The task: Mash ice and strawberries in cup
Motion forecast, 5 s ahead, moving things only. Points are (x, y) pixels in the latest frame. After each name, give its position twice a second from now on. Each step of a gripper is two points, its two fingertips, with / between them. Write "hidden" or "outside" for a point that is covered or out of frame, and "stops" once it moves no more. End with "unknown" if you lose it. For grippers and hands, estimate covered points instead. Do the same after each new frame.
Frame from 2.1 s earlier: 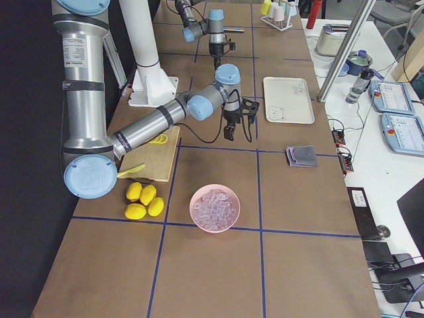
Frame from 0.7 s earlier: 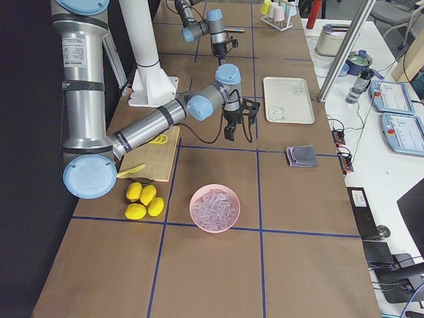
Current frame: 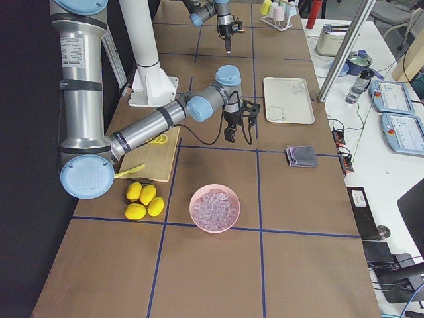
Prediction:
metal muddler with black tip: (231, 30) (231, 30) (231, 30) (231, 30) (231, 30) (231, 30) (231, 30) (234, 29) (235, 34) (229, 50) (229, 54)
robot's left gripper: (230, 52)/(229, 55) (236, 29)/(235, 33) (239, 22)/(238, 27) (237, 23)/(237, 29) (237, 24)/(237, 30) (237, 26)/(237, 31) (236, 28)/(236, 31) (239, 29)/(239, 31) (243, 32)/(242, 33) (236, 50)/(233, 51) (232, 56)/(228, 58)

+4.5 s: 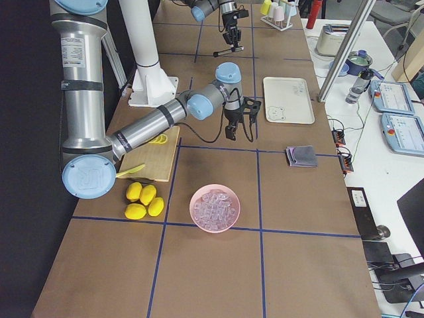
metal muddler with black tip: (229, 51) (229, 54) (229, 58) (229, 61) hidden hidden hidden (234, 60) (237, 58) (241, 55) (241, 43)
robot's left gripper: (236, 51)/(233, 52) (232, 56)/(228, 58) (235, 56)/(231, 58) (235, 60)/(232, 62) (233, 64)/(229, 66) (232, 69)/(228, 71) (231, 68)/(228, 70) (235, 60)/(231, 62) (244, 52)/(241, 55) (248, 53)/(245, 56) (253, 37)/(251, 40)

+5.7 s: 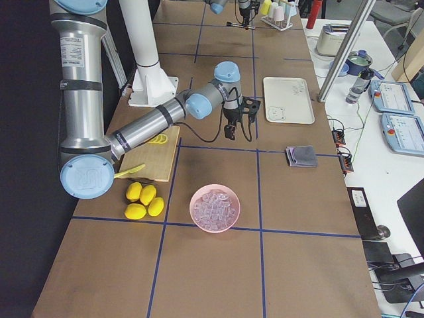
robot's left gripper: (248, 25)/(247, 28) (242, 24)/(241, 27) (240, 27)/(240, 29) (240, 27)/(240, 29) (241, 25)/(240, 30) (244, 18)/(244, 24) (247, 1)/(247, 7) outside outside outside outside
robot's right gripper: (240, 123)/(233, 139) (240, 122)/(233, 138) (240, 121)/(233, 137) (240, 120)/(233, 136) (240, 120)/(233, 136) (240, 120)/(233, 136) (241, 124)/(234, 140) (241, 149)/(238, 167) (233, 198)/(234, 222) (232, 207)/(234, 233) (230, 208)/(231, 233)

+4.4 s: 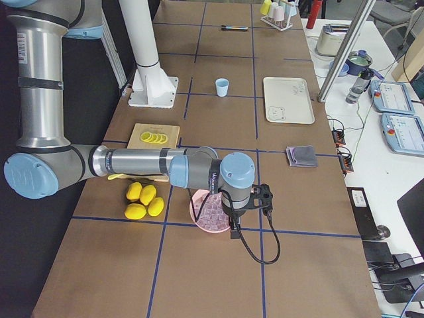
robot's right gripper: (232, 208)/(234, 233) (231, 208)/(232, 233) (229, 210)/(230, 235) (229, 209)/(230, 234) (229, 209)/(230, 235) (228, 212)/(229, 238) (230, 219)/(231, 244) (229, 223)/(231, 248) (228, 225)/(229, 250) (228, 225)/(229, 250) (232, 220)/(234, 245)

